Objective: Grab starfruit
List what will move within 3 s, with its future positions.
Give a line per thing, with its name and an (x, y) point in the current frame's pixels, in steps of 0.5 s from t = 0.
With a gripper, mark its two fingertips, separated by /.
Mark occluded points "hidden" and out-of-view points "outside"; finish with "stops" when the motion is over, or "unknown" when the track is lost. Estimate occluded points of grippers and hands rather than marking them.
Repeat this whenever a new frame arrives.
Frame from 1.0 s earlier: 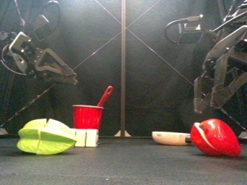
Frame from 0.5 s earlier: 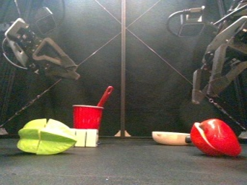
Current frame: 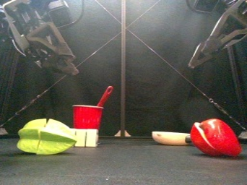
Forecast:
left gripper: (74, 59)/(78, 73) (50, 75)/(56, 88) (60, 80)/(63, 91) (54, 99)/(58, 105) (46, 110)/(55, 117) (41, 127)/(53, 128) (36, 144)/(51, 140)
right gripper: (190, 67)/(193, 67) (205, 66)/(207, 67) (206, 71)/(209, 72) (208, 74)/(210, 75) (208, 74)/(210, 76) (208, 76)/(211, 78) (209, 78)/(212, 79)

